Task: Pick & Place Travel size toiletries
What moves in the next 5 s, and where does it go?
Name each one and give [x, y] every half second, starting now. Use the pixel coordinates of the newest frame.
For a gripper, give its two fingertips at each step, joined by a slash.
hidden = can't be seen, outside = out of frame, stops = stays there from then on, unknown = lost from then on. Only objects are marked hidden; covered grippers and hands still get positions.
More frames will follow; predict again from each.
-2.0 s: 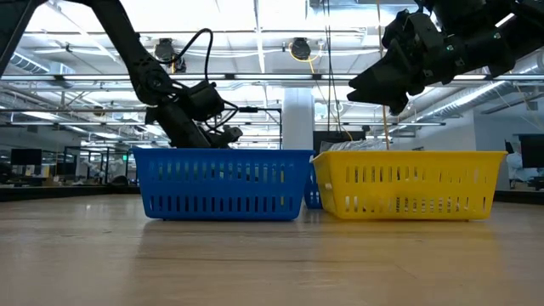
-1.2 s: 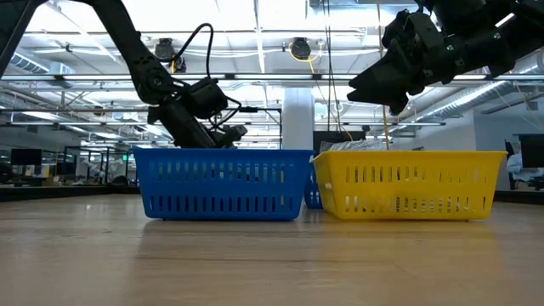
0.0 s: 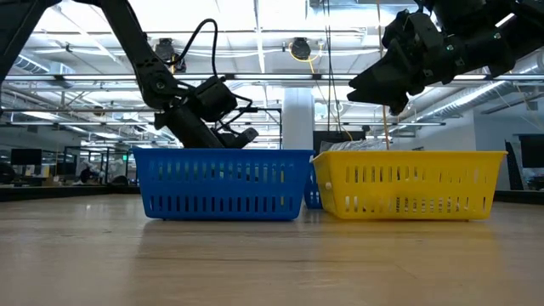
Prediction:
robot's left gripper: [238, 208]/[245, 203] [244, 181]/[244, 181] [246, 120]/[246, 120] [250, 96]/[250, 96] [234, 132]/[237, 129] [231, 174]/[242, 166] [228, 181]/[241, 173] [235, 192]/[247, 185] [238, 194]/[250, 186] [242, 194]/[247, 192] [245, 187]/[245, 187]
robot's right gripper: [350, 84]/[349, 96] [350, 84]/[349, 96] [350, 84]/[349, 96] [350, 74]/[347, 88] [350, 72]/[348, 87] [350, 73]/[348, 87] stops

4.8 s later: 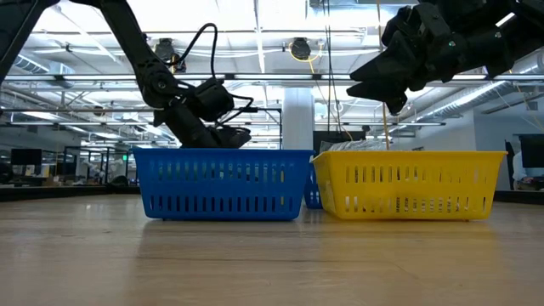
dark oval item in clear plastic bag: hidden hidden [264, 88] [277, 64] [285, 56] [289, 60] [293, 65] [314, 97] [343, 118] [350, 125] [350, 152]
robot's left gripper: [242, 195]/[242, 195] [249, 148]/[249, 148] [258, 67]/[258, 67] [269, 34]/[269, 34] [271, 26]/[271, 26] [284, 33]/[284, 33] [282, 34]/[284, 31] [276, 44]/[281, 34] [273, 55]/[277, 44] stops
robot's right gripper: [351, 77]/[349, 91] [351, 77]/[349, 91] [348, 66]/[346, 82] [333, 54]/[330, 70] [321, 39]/[319, 57] [308, 52]/[307, 63] [308, 64]/[308, 66] [330, 94]/[330, 95] [361, 112]/[361, 113] [368, 128]/[368, 130] [367, 109]/[365, 120]

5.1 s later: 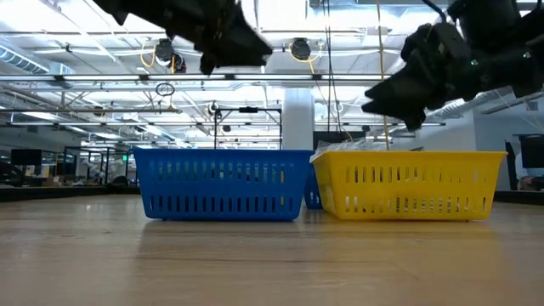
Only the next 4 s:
robot's left gripper: [268, 62]/[273, 52] [203, 68]/[206, 61] [152, 109]/[155, 102] [140, 140]/[143, 135] stops
robot's right gripper: [366, 98]/[363, 110] [398, 77]/[393, 89] [423, 80]/[415, 89] [427, 102]/[418, 109] [426, 101]/[418, 109] [432, 58]/[423, 69] stops

